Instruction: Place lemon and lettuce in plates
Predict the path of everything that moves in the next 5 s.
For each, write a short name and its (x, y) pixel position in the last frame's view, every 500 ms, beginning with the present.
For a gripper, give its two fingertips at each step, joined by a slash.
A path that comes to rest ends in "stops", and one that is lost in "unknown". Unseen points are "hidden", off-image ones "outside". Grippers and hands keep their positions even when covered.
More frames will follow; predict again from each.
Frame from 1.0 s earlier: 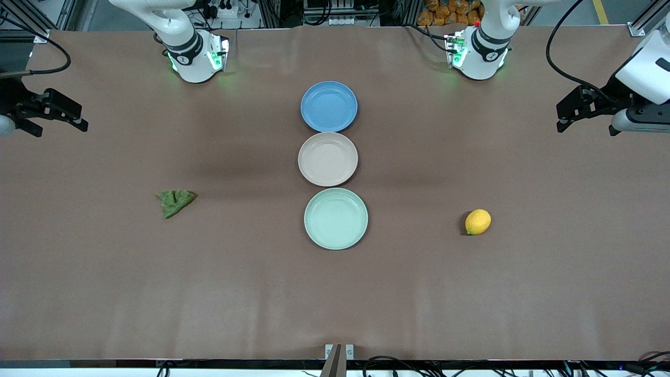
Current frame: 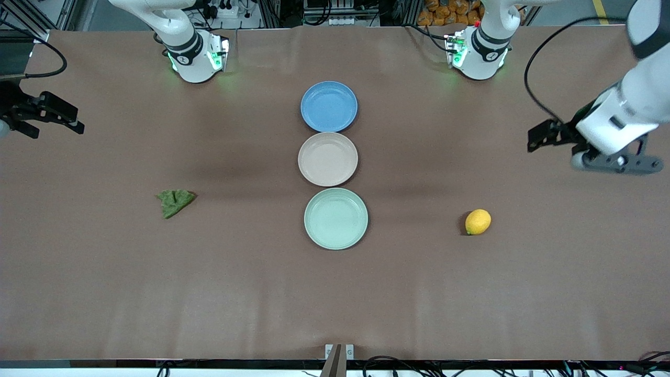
yellow lemon: (477, 222) (477, 222) (477, 222) (477, 222) (477, 222) (477, 222) (469, 221) (459, 220) (450, 219) hidden (353, 155)
green lettuce leaf: (175, 202) (175, 202) (175, 202) (175, 202) (175, 202) (175, 202) (174, 206) (173, 211) (175, 215) (199, 219) (244, 227)
robot's left gripper: (529, 150)/(570, 153) (487, 202)/(521, 205) (469, 202)/(500, 209) (471, 207)/(499, 218) (470, 211)/(496, 223) (467, 214)/(493, 226) (467, 216)/(487, 224) (456, 217)/(476, 224) (435, 209)/(457, 212) (391, 179)/(413, 182) (340, 147)/(361, 149)
robot's right gripper: (41, 135)/(82, 130) (59, 141)/(97, 138) (106, 165)/(137, 164) (132, 178)/(160, 179) (146, 189)/(171, 191) (160, 193)/(183, 196) (169, 196)/(180, 197) (172, 199)/(173, 199) (167, 202)/(168, 202) (192, 206)/(193, 207) (243, 214)/(243, 215)

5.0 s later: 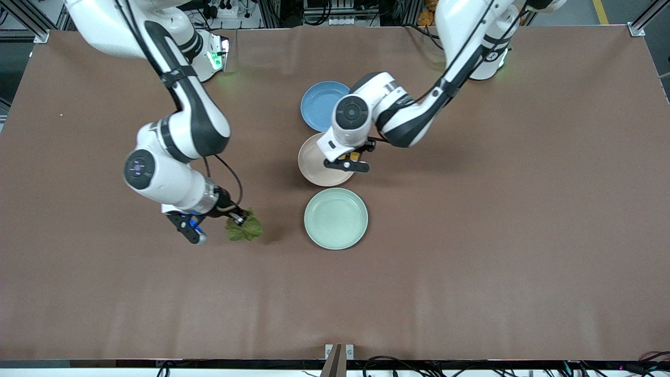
yellow lemon: (353, 155) (341, 155) stops
green lettuce leaf: (244, 227) (275, 230) (298, 229) (320, 226) (333, 223) stops
robot's left gripper: (340, 147)/(361, 149) (327, 147)/(346, 149) (324, 156)/(350, 159) (344, 184)/(372, 183) (376, 199)/(407, 194) (440, 221)/(473, 212) (468, 210)/(500, 200) (491, 186)/(522, 173) (499, 173)/(531, 160) (518, 176)/(555, 166) (526, 158)/(569, 153)
robot's right gripper: (243, 214)/(243, 215) (284, 220)/(284, 221) (313, 217)/(314, 218) (327, 218)/(327, 219) (344, 213)/(345, 214) (339, 207)/(345, 224) (309, 195)/(324, 218) (236, 168)/(261, 188) (139, 143)/(172, 154) (75, 130)/(112, 133) (42, 126)/(82, 127)

